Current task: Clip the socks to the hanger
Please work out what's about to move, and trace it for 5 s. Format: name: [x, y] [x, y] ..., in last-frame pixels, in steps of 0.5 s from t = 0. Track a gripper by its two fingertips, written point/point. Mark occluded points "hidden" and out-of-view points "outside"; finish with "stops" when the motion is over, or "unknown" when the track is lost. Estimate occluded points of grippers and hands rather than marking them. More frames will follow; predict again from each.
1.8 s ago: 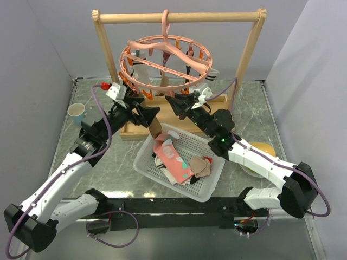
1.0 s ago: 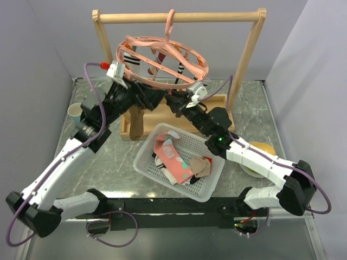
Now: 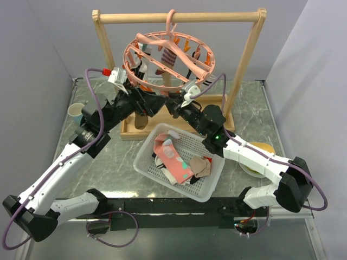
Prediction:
brown sock: [141, 109] [141, 114] [143, 114] [140, 109] [145, 109] [139, 109] [138, 106] stops
robot's left gripper: [154, 93]/[167, 97] [155, 89]/[166, 90] [160, 88]/[167, 90] [162, 88]/[167, 89] [163, 89]/[168, 90] [163, 89]/[166, 89] [160, 87]/[160, 87] [157, 89]/[157, 89] [157, 89]/[158, 90] [158, 91]/[159, 91] [159, 92]/[159, 92]
robot's right gripper: [161, 95]/[163, 93] [160, 95]/[162, 93] [161, 95]/[164, 93] [162, 95]/[164, 93] [160, 95]/[163, 93] [160, 95]/[162, 93] [162, 105]/[171, 95] [173, 136]/[188, 125] [179, 156]/[190, 151] [184, 169]/[195, 163] [163, 171]/[169, 165]

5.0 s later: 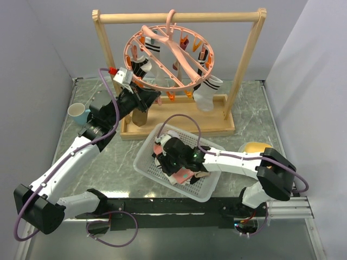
white sock with black stripes: [166, 171] [166, 171] [164, 166] [167, 157] [172, 151] [170, 154] [171, 153] [173, 151] [172, 150] stops
robot's left gripper: [159, 92]/[159, 92] [156, 91]/[156, 91] [155, 92]/[155, 92] [153, 91]/[153, 91] stops
robot's right gripper: [163, 171]/[169, 165] [162, 178]/[167, 172] [168, 174]/[168, 174] [171, 156]/[171, 156] [174, 141]/[174, 141] [171, 152]/[171, 152] [175, 143]/[176, 143] [181, 146]/[193, 142] [174, 165]/[182, 159] [171, 165]/[179, 159] [175, 157]/[175, 157]

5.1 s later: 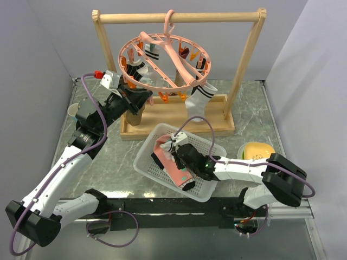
white sock with black stripes: [170, 148] [170, 148] [170, 148] [172, 143] [165, 136] [158, 131] [158, 120] [155, 122] [156, 121] [159, 119] [158, 118]
robot's right gripper: [175, 157]/[175, 157] [173, 162]/[178, 159] [176, 157]/[176, 157] [173, 144]/[173, 144] [165, 129]/[165, 129] [154, 129]/[154, 129] [158, 114]/[158, 114] [155, 114]/[155, 114] [155, 112]/[155, 112] stops

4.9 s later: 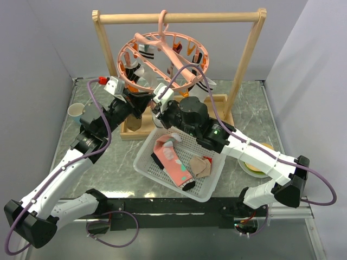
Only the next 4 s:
white sock with black stripes: [159, 118] [155, 119] [157, 119] [153, 116] [150, 115] [157, 110] [159, 110] stops
robot's left gripper: [152, 94]/[152, 94] [152, 94]/[152, 94] [152, 95]/[152, 95] [149, 93]/[152, 95] [140, 94]/[152, 100] [124, 97]/[140, 103] [111, 108]/[128, 116] [103, 119]/[122, 126] [102, 131]/[119, 131]
robot's right gripper: [153, 110]/[153, 110] [149, 110]/[149, 110] [152, 106]/[152, 106] [152, 106]/[152, 106] [153, 105]/[153, 105] [152, 108]/[162, 98] [165, 119]/[182, 102] [189, 145]/[206, 131] [207, 149]/[226, 144]

